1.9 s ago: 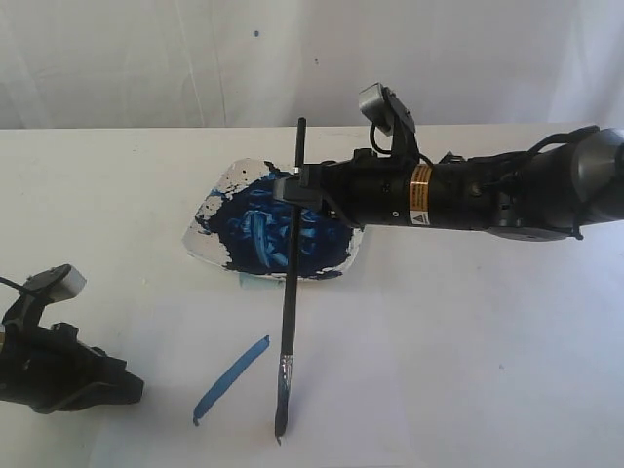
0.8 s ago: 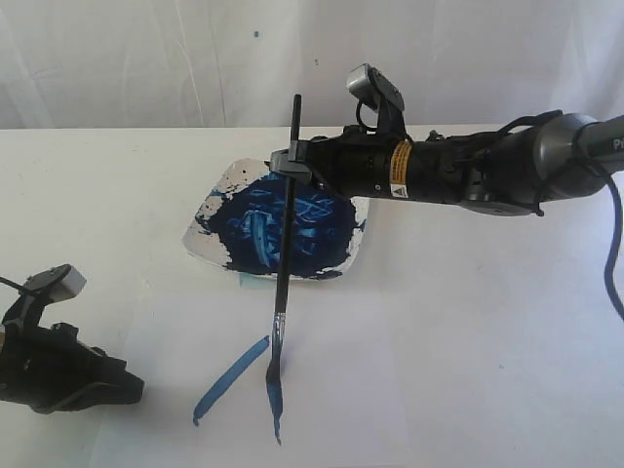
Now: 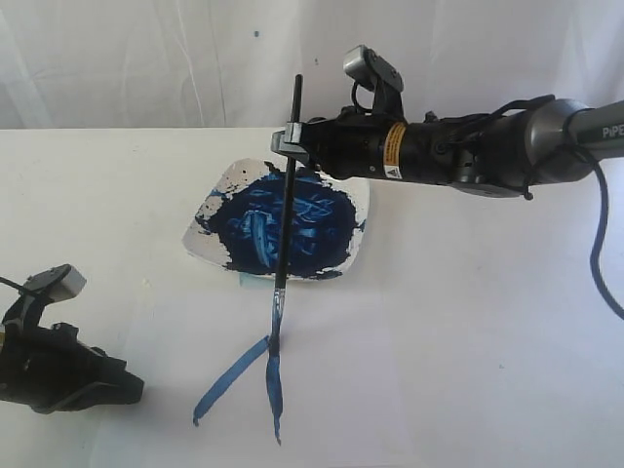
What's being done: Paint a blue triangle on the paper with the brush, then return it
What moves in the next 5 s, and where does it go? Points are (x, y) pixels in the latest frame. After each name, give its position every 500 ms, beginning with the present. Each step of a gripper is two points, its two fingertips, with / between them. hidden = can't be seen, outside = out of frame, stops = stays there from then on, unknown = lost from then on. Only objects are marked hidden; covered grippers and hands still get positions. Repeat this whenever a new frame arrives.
black paintbrush: (287, 214) (283, 212) (277, 226) (271, 245) (244, 251) (202, 251) (182, 259) (188, 264) (193, 267) (200, 270) (217, 274)
robot's right gripper: (274, 140)/(280, 141) (270, 139)/(276, 141) (265, 110)/(271, 112) (242, 167)/(248, 167) (198, 166)/(205, 165) (157, 159)/(164, 158) (147, 172)/(155, 172) (154, 180)/(161, 180) (157, 183)/(164, 182) (160, 187)/(167, 186) (180, 189)/(187, 188)

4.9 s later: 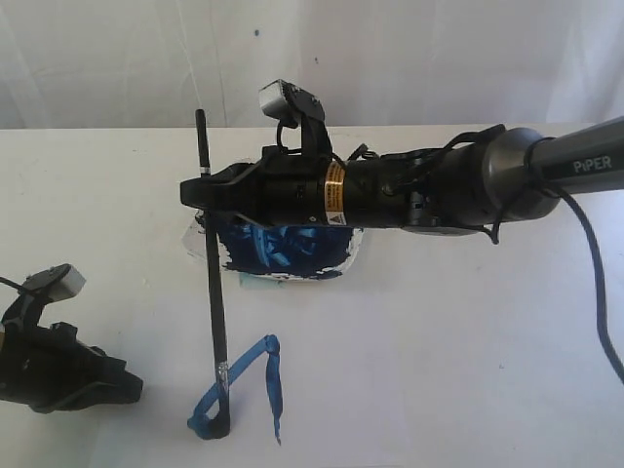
black paintbrush: (214, 274) (237, 276) (254, 272) (266, 270) (270, 260) (280, 186) (300, 123) (331, 96) (342, 135) (346, 162) (341, 168)
robot's right gripper: (177, 190)/(184, 190) (203, 191)/(210, 191) (218, 186)/(224, 186) (238, 187)/(244, 187) (237, 181)/(243, 181) (237, 88)/(244, 90) outside (377, 25)/(380, 32) (388, 89)/(390, 95) (383, 119)/(385, 125) (375, 120)/(378, 126)

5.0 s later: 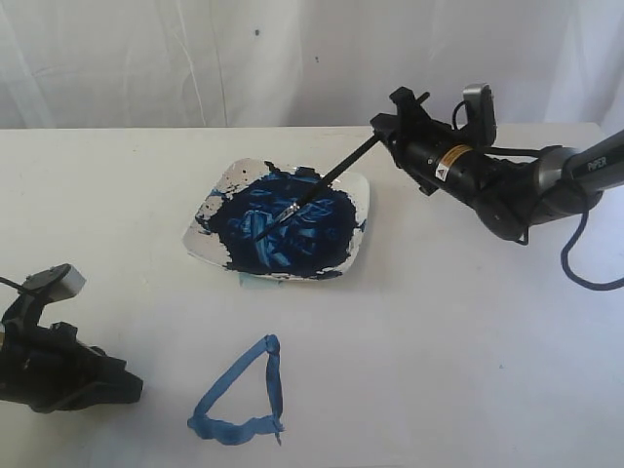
black paintbrush: (341, 168) (338, 172) (343, 176) (353, 178) (362, 180) (362, 183) (361, 184) (362, 191) (364, 204) (361, 201) (359, 197)
robot's right gripper: (375, 120)/(378, 126) (369, 124)/(372, 130) (369, 136)/(372, 141) (393, 136)/(395, 142) (400, 142)/(403, 148) (401, 157)/(403, 163) (398, 149)/(401, 155) (390, 153)/(395, 159) (389, 168)/(393, 173) (381, 154)/(394, 170) (370, 143)/(391, 164)

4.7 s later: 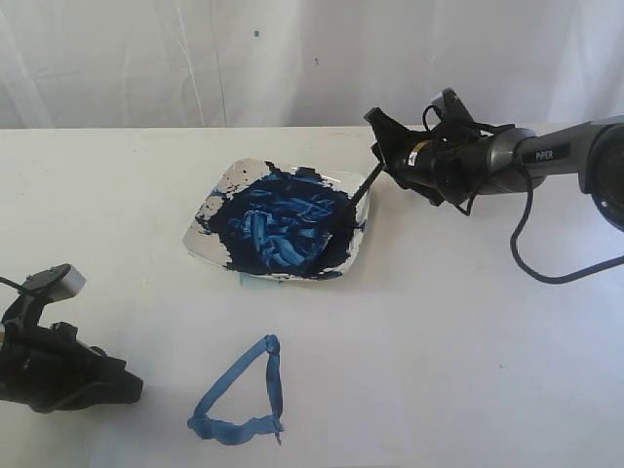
robot's right gripper: (376, 144)/(390, 162) (369, 143)/(392, 164) (394, 134)/(423, 151) (451, 102)/(452, 103) (493, 76)/(493, 76) (604, 180)/(604, 180) outside outside outside outside outside

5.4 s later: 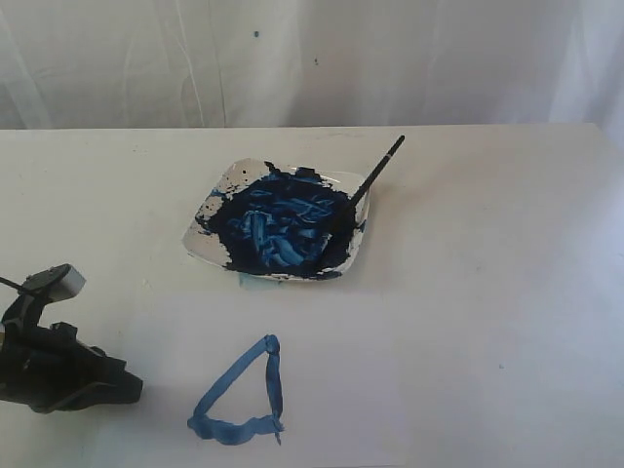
robot's left gripper: (197, 376)/(199, 375) (197, 376)/(199, 375) (197, 376)/(199, 376) (197, 376)/(199, 376) (197, 376)/(199, 376) (181, 353)/(184, 353) outside outside outside outside outside

